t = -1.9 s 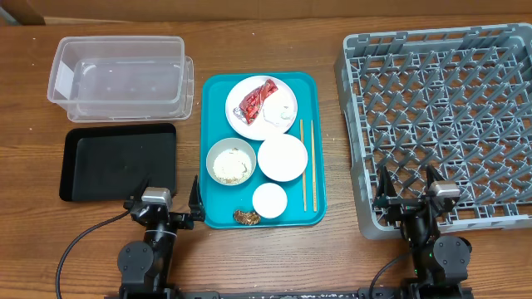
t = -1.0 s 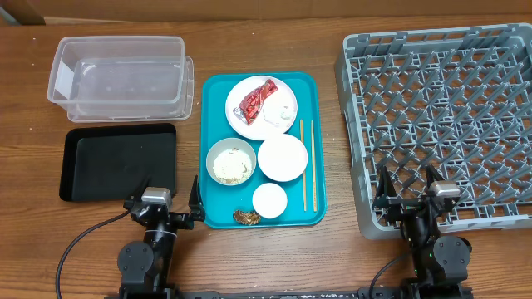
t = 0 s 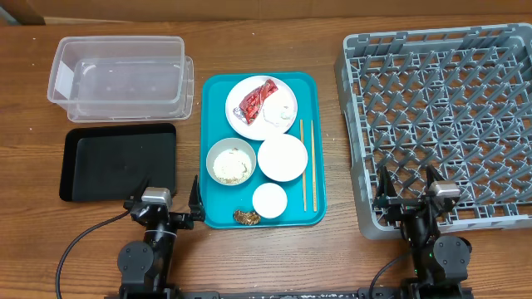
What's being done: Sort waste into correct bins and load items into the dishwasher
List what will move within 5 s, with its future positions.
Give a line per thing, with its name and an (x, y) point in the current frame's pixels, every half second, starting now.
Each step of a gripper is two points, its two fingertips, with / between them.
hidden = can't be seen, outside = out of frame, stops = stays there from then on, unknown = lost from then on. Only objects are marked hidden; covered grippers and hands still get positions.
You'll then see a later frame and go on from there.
red foil wrapper: (255, 100) (255, 100) (255, 100) (255, 100) (255, 100) (255, 100) (257, 99) (262, 100) (220, 45) (180, 64) (158, 89)
robot's left gripper: (152, 175)/(196, 178) (152, 175)/(196, 178) (152, 175)/(196, 178) (142, 158)/(189, 160) (152, 137)/(197, 136) (224, 71)/(260, 83) (244, 106)/(265, 114) (251, 112)/(251, 112) (209, 58)/(209, 58) (141, 66)/(159, 65) (204, 59)/(232, 63)
robot's right gripper: (384, 170)/(427, 167) (384, 170)/(427, 167) (384, 170)/(424, 170) (393, 162)/(435, 166) (391, 153)/(435, 162) (391, 155)/(435, 164) (390, 159)/(434, 167) stops

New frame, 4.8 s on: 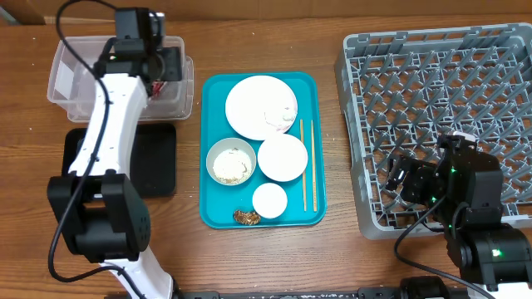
crumpled white napkin: (279, 113) (279, 113) (279, 113) hidden (148, 81) (150, 87) (153, 94) (155, 99) stops
robot's left gripper: (154, 62)/(181, 62) (257, 75)/(285, 84) (276, 110)/(280, 112) (254, 90)/(254, 90) (154, 59)/(154, 59) (120, 68)/(151, 60) (198, 115)/(228, 116) (212, 153)/(240, 158) (235, 161)/(264, 174) (245, 182)/(269, 195) (253, 198)/(258, 201)
robot's right gripper: (390, 161)/(434, 169) (390, 161)/(434, 169) (390, 161)/(434, 170) (390, 161)/(434, 170) (390, 161)/(434, 170) (390, 161)/(434, 170) (390, 162)/(434, 171) (403, 162)/(446, 176) (405, 162)/(448, 178) (402, 165)/(444, 180) (402, 165)/(444, 181)

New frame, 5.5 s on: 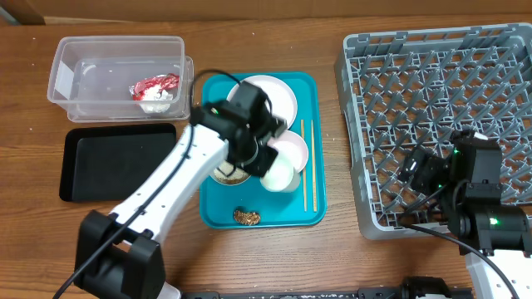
white cup: (279, 174) (301, 157) (323, 140) (341, 126) (340, 126) (338, 125) (340, 124) (425, 98) (498, 142) (515, 163) (509, 167)
robot's left gripper: (268, 166)/(268, 166) (308, 112)/(308, 112) (325, 121)/(325, 121) (326, 122)/(326, 122) (326, 122)/(326, 122) (326, 123)/(326, 123) (285, 117)/(304, 118) (194, 102)/(225, 100) (190, 103)/(221, 101) stops
robot's right gripper: (408, 158)/(451, 174) (347, 142)/(372, 130) (341, 151)/(347, 124) (342, 149)/(347, 125) (343, 147)/(348, 122) (344, 145)/(347, 125) (344, 140)/(353, 130) (411, 107)/(438, 112) (508, 141)/(530, 160) (514, 155)/outside (504, 154)/(530, 182)

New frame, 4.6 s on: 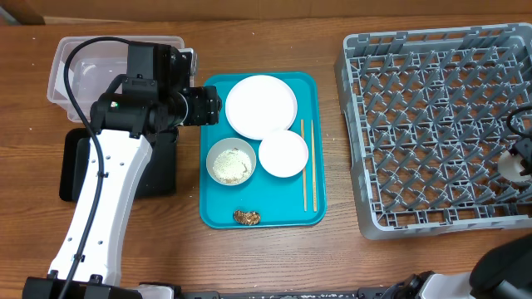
pale pink bowl: (283, 154) (283, 154) (283, 154) (283, 154) (283, 154) (283, 154) (285, 155) (288, 157) (390, 63) (473, 40) (528, 68)
robot's left gripper: (189, 105)/(221, 103) (189, 106)/(221, 104) (185, 109)/(221, 107) (181, 111)/(219, 109) stops
robot's right gripper: (513, 156)/outside (503, 152)/(530, 182) (459, 120)/(483, 144) (333, 118)/(362, 115) (300, 150)/(321, 148) (303, 161)/(316, 160) (308, 161)/(310, 161) (312, 158)/(312, 158) (409, 66)/(409, 66) outside (530, 95)/(530, 95)

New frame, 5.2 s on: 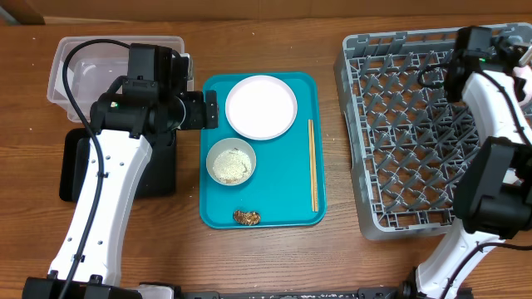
pale pink bowl: (522, 83) hidden hidden (480, 102) stops
pale pink plate: (261, 107) (261, 107) (261, 107) (261, 107) (261, 107) (258, 118) (305, 49) (382, 34) (416, 62) (444, 84) (444, 84)
robot's left gripper: (178, 111)/(218, 109) (178, 112)/(218, 109) (177, 112)/(218, 109) (144, 128)/(189, 117) stops
robot's right gripper: (518, 101)/(518, 101) (467, 103)/(495, 110) (367, 62)/(398, 67) (298, 94)/(321, 93) (287, 118)/(300, 118) (294, 121)/(294, 121) (337, 54)/(337, 54) (489, 37)/(489, 37) (471, 77)/(471, 78) (432, 78)/(468, 83) (350, 98)/(384, 103)

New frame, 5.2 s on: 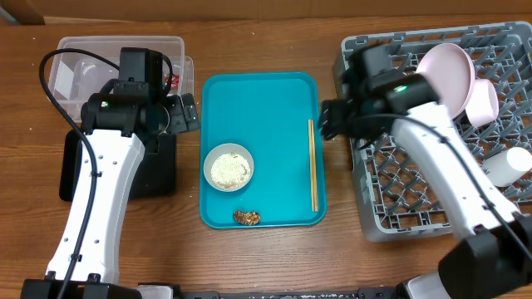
robot's right gripper: (317, 131)/(348, 133) (289, 167)/(315, 166) (289, 172)/(314, 172) (286, 174)/(311, 174) (290, 184)/(316, 183) (285, 166)/(311, 165) (289, 174)/(313, 173) (294, 176)/(318, 175) (301, 184)/(303, 184) (308, 170)/(308, 170) (304, 173)/(320, 172)

